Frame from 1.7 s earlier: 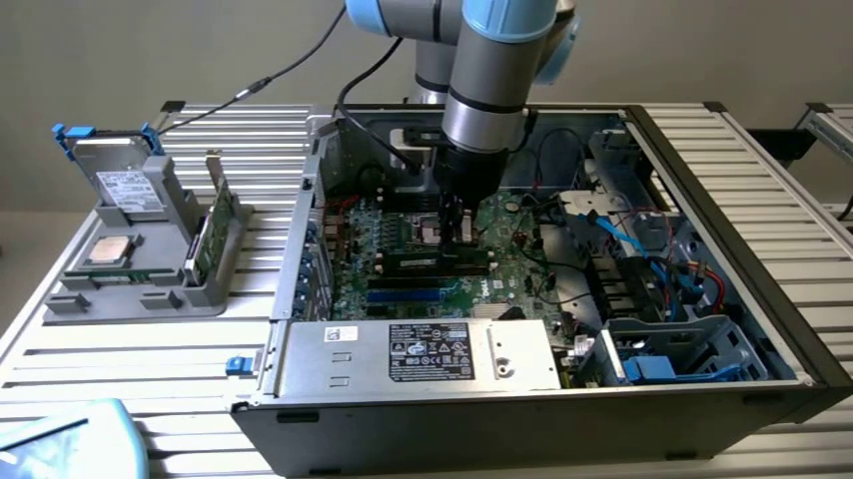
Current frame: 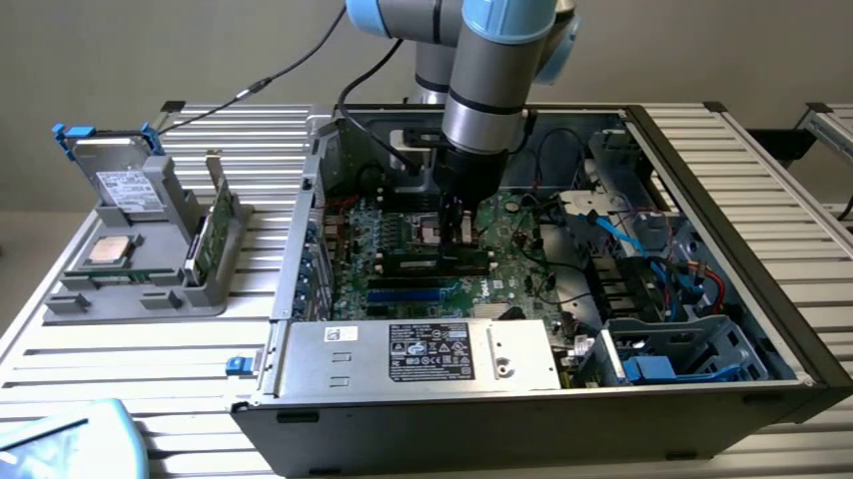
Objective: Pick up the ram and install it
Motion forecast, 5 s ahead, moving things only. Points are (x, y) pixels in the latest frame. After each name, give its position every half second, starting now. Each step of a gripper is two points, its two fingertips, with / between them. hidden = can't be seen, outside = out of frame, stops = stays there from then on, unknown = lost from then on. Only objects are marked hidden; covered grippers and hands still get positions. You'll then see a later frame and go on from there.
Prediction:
gripper: (443, 262)/(444, 264) (442, 257)/(445, 269) (442, 250)/(445, 270) (442, 239)/(445, 258) (442, 238)/(445, 256) (443, 245)/(444, 250) (443, 247)/(443, 247) (443, 247)/(443, 247) (443, 247)/(443, 247) (452, 248)/(452, 248) (465, 248)/(465, 249)

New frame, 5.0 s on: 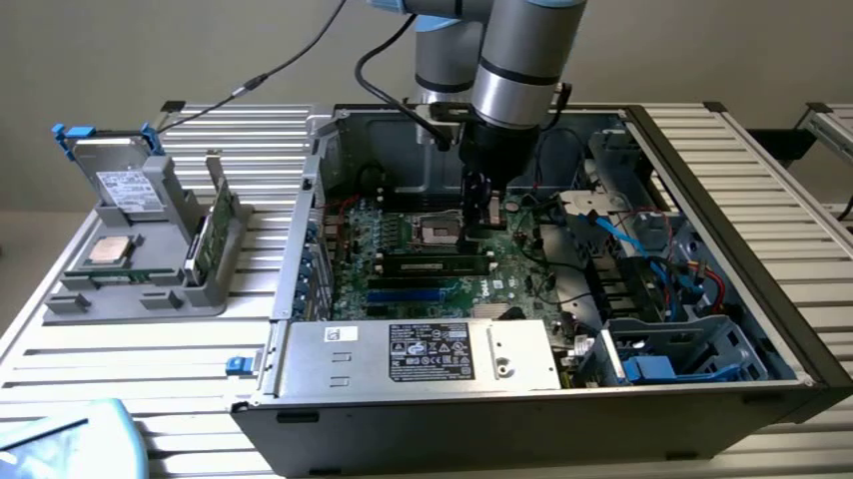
gripper: (465, 248)/(465, 249) (467, 249)/(468, 249) (467, 253)/(467, 253) (467, 256)/(467, 256) (466, 256)/(467, 256) (466, 257)/(466, 257) (466, 255)/(466, 255) (455, 255)/(455, 255) (442, 255)/(442, 255) (431, 255)/(431, 256) (430, 256)/(430, 256)

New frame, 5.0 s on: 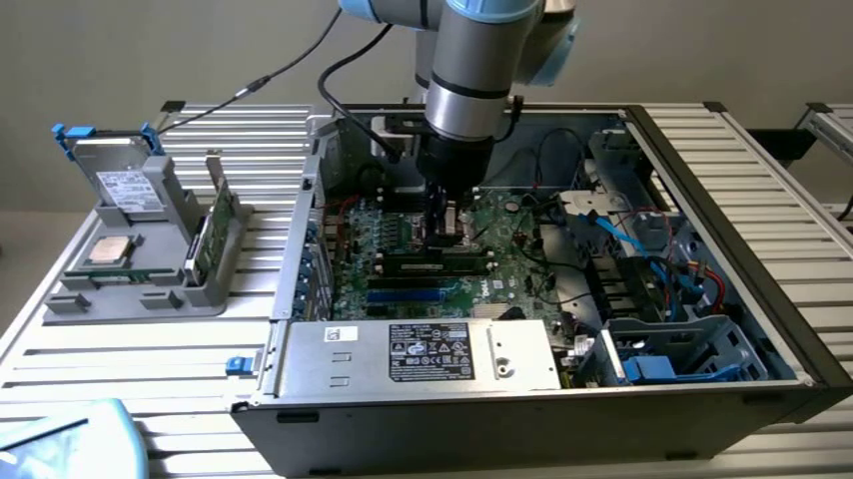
gripper: (430, 256)/(430, 256) (429, 257)/(429, 257) (429, 259)/(429, 259) (429, 257)/(429, 257) (431, 251)/(431, 251) (441, 247)/(441, 247) stops

